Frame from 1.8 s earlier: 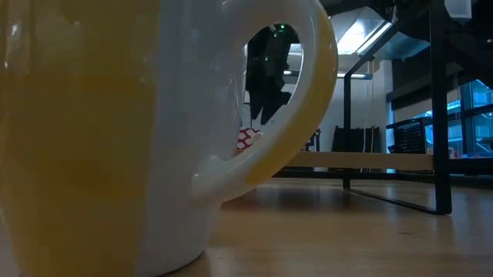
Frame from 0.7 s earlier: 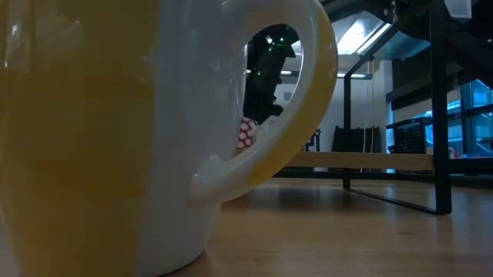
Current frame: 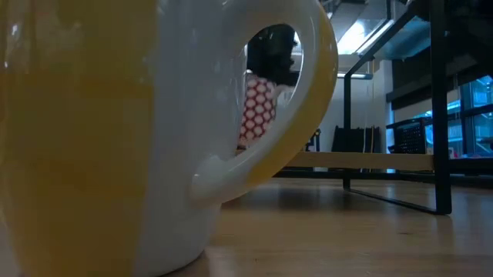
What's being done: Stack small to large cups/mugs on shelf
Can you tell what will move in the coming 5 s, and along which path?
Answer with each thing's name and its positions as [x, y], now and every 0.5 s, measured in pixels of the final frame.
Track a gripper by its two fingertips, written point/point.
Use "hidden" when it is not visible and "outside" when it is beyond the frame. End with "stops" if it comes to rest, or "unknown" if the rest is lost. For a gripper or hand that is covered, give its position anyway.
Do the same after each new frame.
red and white patterned mug: [253, 112] [257, 68] [260, 63] [266, 71] [261, 92] [257, 96] [252, 101] [248, 105] [242, 104] stops
black robot gripper: [260, 91]/[264, 93] [262, 43]/[267, 45] [267, 38]/[273, 40] [273, 43]/[280, 45] [270, 67]/[276, 69] [264, 71]/[277, 74] [259, 75]/[278, 78] [254, 79]/[279, 83] [250, 31]/[283, 44] [245, 46]/[278, 56] [240, 62]/[272, 67]

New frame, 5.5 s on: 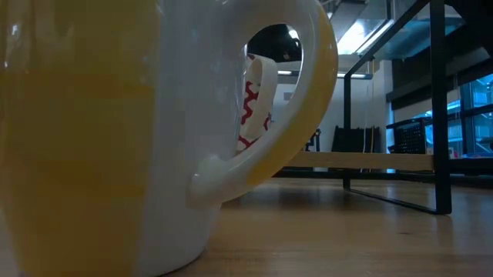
red and white patterned mug: [242, 104] [242, 104] [240, 104] [236, 105] [241, 96] [241, 93] [245, 96] stops
black robot gripper: [235, 77]/[266, 79] [240, 83]/[260, 85] [242, 87]/[255, 88] [242, 88]/[250, 89] [248, 78]/[255, 80] [247, 73]/[255, 75] [248, 74]/[256, 75] [248, 73]/[256, 74] [244, 73]/[260, 75] [239, 73]/[265, 76] [230, 58]/[262, 61]

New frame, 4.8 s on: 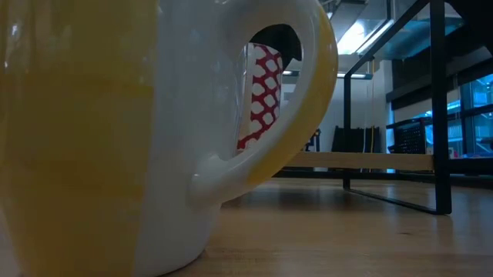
black robot gripper: [236, 73]/[268, 76] [220, 35]/[253, 38] [208, 4]/[243, 6] outside outside [205, 25]/[239, 28] [206, 39]/[238, 43] [209, 49]/[234, 52] [216, 58]/[231, 60] [220, 60]/[229, 61] [219, 61]/[228, 62]

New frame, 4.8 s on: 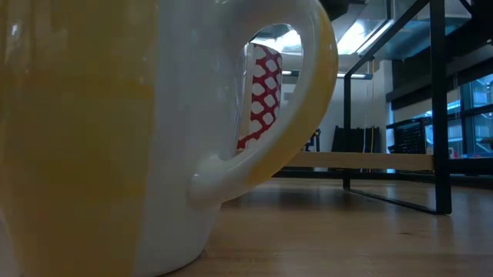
black robot gripper: [220, 60]/[229, 62] [218, 62]/[227, 63] [209, 58]/[232, 61] [201, 43]/[233, 46] [195, 15]/[230, 19] outside outside [151, 25]/[220, 32] [151, 55]/[213, 62] [163, 66]/[207, 72] [174, 78]/[200, 83]

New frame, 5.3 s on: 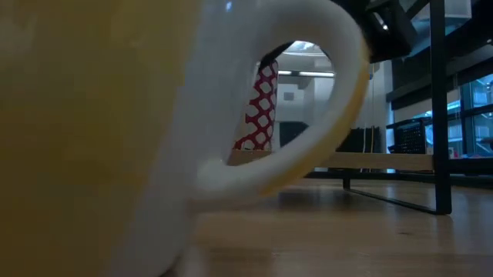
red and white patterned mug: [242, 102] [242, 102] [242, 102] [242, 102] [238, 102] [224, 102] stops
yellow and white mug: [141, 117] [145, 48] [261, 20] [309, 15] [322, 43] [297, 57] [315, 50] [322, 32] [300, 19] [278, 7] [298, 11]
black robot gripper: [181, 85]/[196, 89] [191, 24]/[206, 29] outside outside [312, 6]/[323, 8] [296, 22]/[305, 24] [308, 18]/[317, 21] outside outside outside outside

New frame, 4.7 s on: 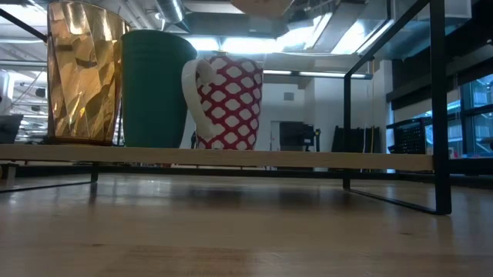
yellow and white mug: [270, 2] [317, 17] [323, 42] [324, 61] [318, 76] [319, 90] [323, 100] [328, 103] [322, 104] [312, 103] [312, 103]
black robot gripper: outside outside [324, 22]/[333, 22] [329, 38]/[338, 38] [327, 58]/[336, 58] [330, 73]/[339, 73] [334, 82]/[344, 82] [335, 84]/[349, 84] [331, 82]/[350, 83] [323, 69]/[337, 71] [315, 55]/[329, 57]

